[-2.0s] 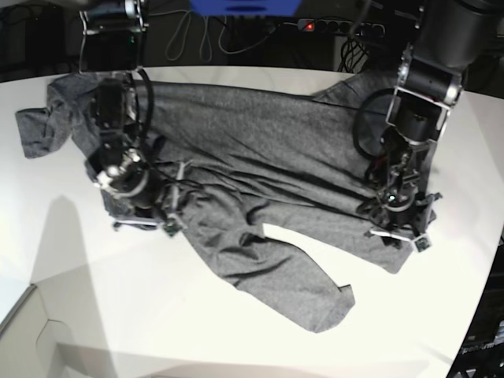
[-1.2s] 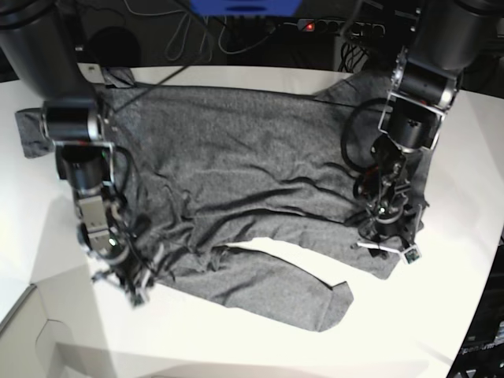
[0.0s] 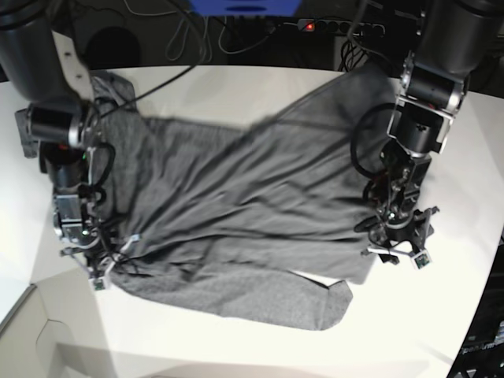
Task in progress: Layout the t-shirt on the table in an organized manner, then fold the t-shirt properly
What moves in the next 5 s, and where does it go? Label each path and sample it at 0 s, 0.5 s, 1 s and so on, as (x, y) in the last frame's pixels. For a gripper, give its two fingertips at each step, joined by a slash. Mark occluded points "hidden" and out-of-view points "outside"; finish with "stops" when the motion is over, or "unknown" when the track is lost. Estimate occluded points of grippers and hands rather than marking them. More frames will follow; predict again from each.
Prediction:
grey long-sleeved t-shirt: (239, 202) (220, 213) (217, 213) (219, 216) (220, 218) (223, 219) (225, 220) (227, 220) (228, 219) (229, 219) (234, 209)
robot's left gripper: (411, 251)/(392, 262) (400, 290)/(380, 302) (343, 262)/(340, 263) (393, 255)/(392, 255) (392, 308)/(391, 309) (399, 271)/(398, 272) (388, 318)/(387, 320) (383, 326)/(375, 332) (385, 239)/(378, 245) (377, 156)/(371, 163) (397, 118)/(390, 123)
robot's right gripper: (119, 259)/(119, 259) (111, 301)/(110, 301) (111, 272)/(110, 272) (134, 222)/(133, 223) (134, 186)/(133, 187) (122, 187)/(121, 187) (127, 166)/(126, 166) (212, 147)/(211, 148) (167, 174)/(166, 174) (168, 166)/(167, 167) (157, 168)/(156, 168)

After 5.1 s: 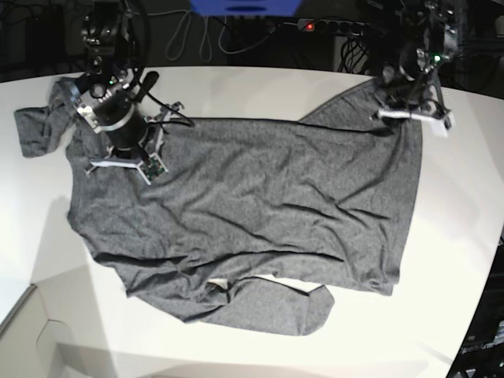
grey long-sleeved t-shirt: (235, 206) (235, 208) (235, 209) (235, 214) (235, 230) (235, 232) (235, 234) (234, 232) (231, 227) (231, 224) (231, 220)
robot's left gripper: (394, 120)/(387, 126) (407, 144)/(401, 150) (422, 154)/(416, 160) (432, 168)/(427, 175) (429, 205)/(424, 213) (420, 217)/(416, 224) (418, 216)/(414, 224) (419, 216)/(414, 224) (419, 214)/(414, 221) (419, 212)/(415, 220) (421, 222)/(417, 230)
robot's right gripper: (158, 169)/(157, 170) (150, 171)/(149, 172) (119, 142)/(112, 146) (115, 162)/(106, 166) (104, 215)/(95, 219) (93, 212)/(84, 216) (137, 168)/(119, 175) (119, 167)/(118, 168) (85, 191)/(84, 191) (63, 183)/(62, 184) (103, 141)/(102, 142)

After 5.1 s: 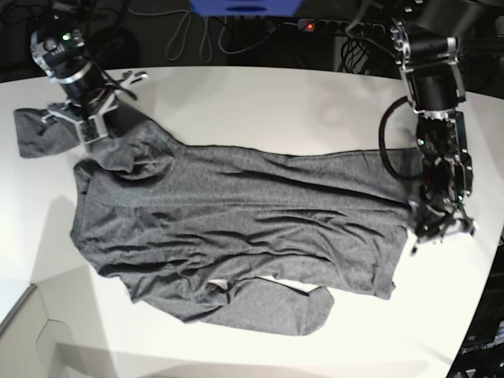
grey long-sleeved t-shirt: (231, 220) (231, 217) (231, 217) (231, 217) (231, 217) (232, 218) (235, 220) (238, 223) (241, 223) (244, 222) (245, 221)
robot's left gripper: (422, 229)/(418, 237) (436, 241)/(432, 249) (416, 210)/(412, 219) (415, 208)/(410, 216) (416, 208)/(411, 216) (427, 215)/(422, 223) (470, 179)/(467, 188) (472, 180)/(470, 188) (490, 204)/(488, 213) (492, 192)/(490, 201) (473, 181)/(471, 190)
robot's right gripper: (115, 134)/(114, 134) (150, 129)/(139, 134) (84, 143)/(69, 147) (53, 149)/(28, 149) (47, 145)/(23, 144) (44, 138)/(43, 138) (146, 169)/(145, 169) (101, 160)/(100, 159) (284, 130)/(283, 130) (345, 119)/(344, 120) (335, 152)/(319, 167)

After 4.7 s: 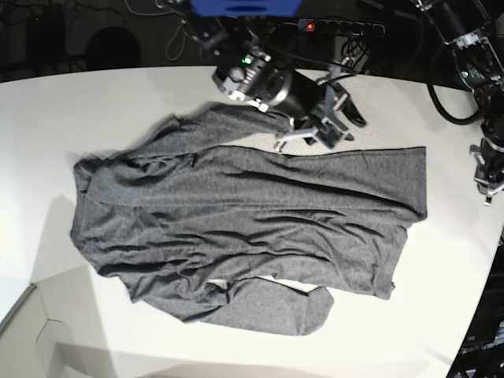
robot's left gripper: (490, 187)/(487, 196) (431, 171)/(428, 180) (305, 146)/(300, 153) (324, 126)/(319, 133) (332, 124)/(326, 131) (333, 110)/(315, 130) (329, 113)/(312, 132) (324, 123)/(324, 123) (354, 190)/(354, 191) (390, 162)/(390, 162) (423, 147)/(423, 147)
robot's right gripper: (363, 120)/(353, 131) (251, 193)/(231, 203) (156, 205)/(136, 209) (142, 206)/(123, 211) (141, 206)/(122, 210) (138, 207)/(118, 211) (133, 209)/(114, 214) (131, 210)/(112, 215) (120, 209)/(101, 214) (100, 197)/(82, 199) (90, 159)/(67, 161)

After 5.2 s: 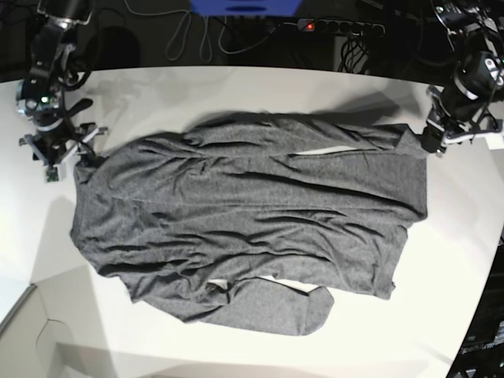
grey long-sleeved t-shirt: (247, 220) (249, 222) (236, 223) (233, 220) stops
robot's left gripper: (429, 150)/(429, 150) (464, 151)/(464, 152) (458, 148)/(458, 149) (440, 136)/(440, 136) (408, 151)/(408, 151) (414, 132)/(413, 132) (377, 133)/(377, 133) (333, 184)/(333, 183) (333, 164)/(333, 163) (337, 164)/(337, 164) (335, 138)/(335, 137)
robot's right gripper: (90, 161)/(68, 163) (99, 175)/(82, 177) (49, 188)/(46, 188) (49, 169)/(46, 169) stops

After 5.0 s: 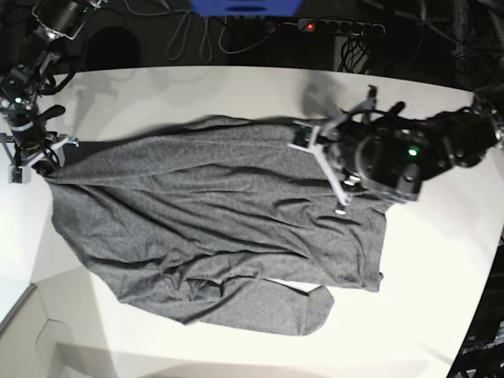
robot's left gripper: (335, 138)/(335, 137) (313, 132)/(314, 132) (310, 179)/(313, 171) (335, 204)/(337, 185) (308, 183)/(304, 161) (466, 204)/(447, 197) outside outside outside outside outside
robot's right gripper: (48, 171)/(45, 171) (48, 172)/(45, 172) (47, 174)/(45, 174) (47, 173)/(45, 173) (50, 173)/(47, 173) (34, 167)/(17, 163) (188, 185)/(164, 197) (282, 164)/(260, 181) (298, 154)/(278, 171) (336, 135)/(335, 136) (406, 81)/(406, 83)

